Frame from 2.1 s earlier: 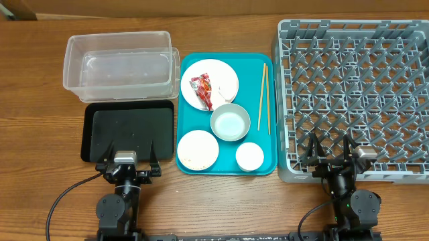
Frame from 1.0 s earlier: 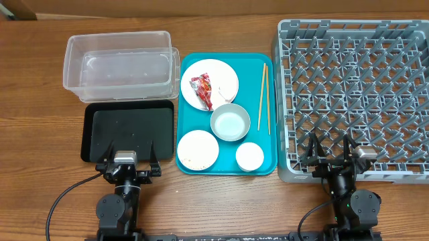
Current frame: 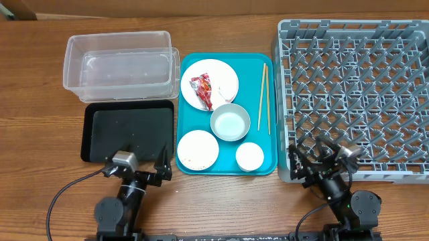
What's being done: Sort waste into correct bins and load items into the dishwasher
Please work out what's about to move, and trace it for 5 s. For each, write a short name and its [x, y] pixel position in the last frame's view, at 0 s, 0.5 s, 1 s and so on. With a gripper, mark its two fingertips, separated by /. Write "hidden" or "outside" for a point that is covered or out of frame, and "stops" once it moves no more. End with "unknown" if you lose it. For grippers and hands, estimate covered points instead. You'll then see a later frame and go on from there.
white cup: [249, 157] [249, 157] [249, 157] [249, 157] [249, 157] [248, 151] [247, 145] [247, 123] [248, 129] [260, 134] [312, 138]
robot's left gripper: [134, 138]/[167, 143] [136, 130]/[170, 147] [153, 117]/[184, 129] [183, 137]/[212, 143] [230, 145]/[251, 153] [236, 151]/[237, 151] [235, 142]/[235, 142] [239, 118]/[239, 118] [245, 124]/[245, 124] [246, 119]/[243, 127] [233, 121]/[246, 124]
robot's right gripper: [291, 145]/[316, 136] [297, 151]/[324, 141] [304, 140]/[339, 135] [302, 141]/[336, 136] [301, 137]/[334, 136] [300, 136]/[333, 137] [300, 136]/[332, 136] [279, 144]/[298, 126] [256, 152]/[262, 134] [254, 149]/[263, 133] [317, 142]/[339, 150]

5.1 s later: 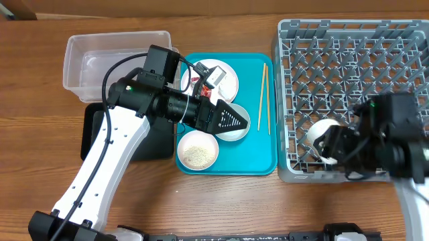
white cup: [326, 139] [317, 148] [307, 155] [302, 158] stops
pale pink bowl: [198, 150] [198, 150] [198, 150] [198, 150] [197, 148] [194, 149] [174, 145] [154, 134] [155, 123] stops
white rice: [197, 156] [197, 156] [197, 156] [197, 156] hidden hidden hidden [148, 142] stops
robot's left gripper: [232, 121]/[246, 124] [229, 127]/[245, 128] [227, 126]/[244, 128] [211, 136]/[232, 140] [208, 147]/[223, 151] [211, 157]/[211, 158] [201, 139]/[201, 139] [166, 124]/[166, 124] [155, 112]/[155, 112] [152, 111]/[151, 110] [149, 112]/[149, 112]
robot's right gripper: [317, 146]/[340, 156] [309, 152]/[331, 160] [301, 147]/[337, 159] [321, 114]/[358, 127] [327, 127]/[365, 139] stops

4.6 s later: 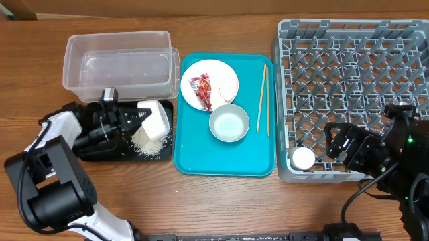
pale pink bowl: [153, 120] [152, 123] [168, 131] [185, 140] [194, 145] stops
red wrapper: [202, 90] [202, 90] [202, 90] [202, 90] [202, 90] [202, 90] [202, 90] hidden hidden [130, 68] hidden
crumpled white napkin: [227, 89] [227, 89] [227, 89] [227, 89] [227, 89] [227, 89] [227, 89] [227, 89] [227, 89] [227, 89] [206, 86]
robot's left gripper: [150, 110]/[150, 110] [149, 113]/[149, 113] [173, 114]/[173, 114] [217, 148]/[217, 148] [202, 142]/[222, 147] [189, 84]/[215, 85] [206, 101]/[206, 101] [187, 71]/[187, 71] [130, 75]/[161, 67] [209, 64]/[230, 67] [219, 87]/[219, 87]
robot's right gripper: [327, 128]/[364, 140] [327, 128]/[364, 141] [326, 131]/[364, 143] [326, 133]/[364, 145] stops

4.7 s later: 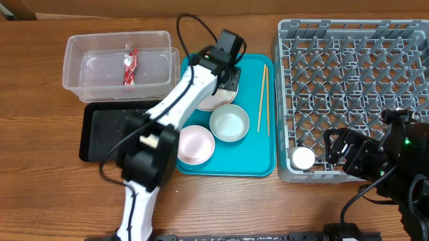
crumpled white napkin: [227, 89] [192, 83] [157, 78] [136, 74] hidden [136, 74] stops
robot's left gripper: [216, 77]/[232, 80] [213, 88]/[213, 88] [132, 49]/[144, 47] [131, 71]/[158, 68] [126, 111]/[168, 110] [142, 128]/[188, 130] [119, 93]/[169, 104] [114, 129]/[158, 137] [134, 137]/[170, 143] [137, 141]/[172, 146] [137, 141]/[172, 146]

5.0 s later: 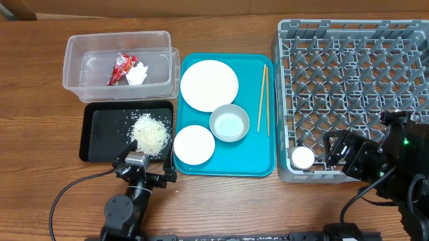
light grey bowl: [229, 123] [229, 123] [229, 123] [229, 123] [232, 126] [269, 85] [382, 86] [375, 92] [369, 98] [369, 97] [370, 94]
robot's right gripper: [325, 137]/[363, 150] [289, 140]/[318, 142] [241, 131]/[265, 130] [246, 120]/[260, 121] [252, 130]/[252, 130] [301, 90]/[301, 90] [391, 91]/[392, 91] [390, 105]/[390, 105] [382, 104]/[382, 104] [383, 103]/[383, 103] [384, 98]/[384, 98]

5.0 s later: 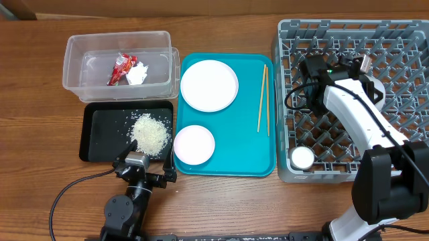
pale pink bowl: [194, 145] [194, 145] [194, 145] [194, 145] [194, 145] [199, 144] [242, 127] [347, 67] [424, 86] [406, 96] [386, 98]
light grey bowl: [370, 94] [358, 101] [347, 107] [335, 113] [335, 113] [335, 113] [335, 113] hidden [335, 113] stops
robot's right gripper: [384, 98]/[384, 98] [376, 103]/[376, 103] [345, 108]/[354, 105] [239, 105]/[264, 103] [210, 147]/[229, 146] [218, 151]/[221, 151] [253, 132]/[253, 132] [388, 86]/[388, 86] outside [419, 105]/[419, 105] [387, 100]/[399, 99]

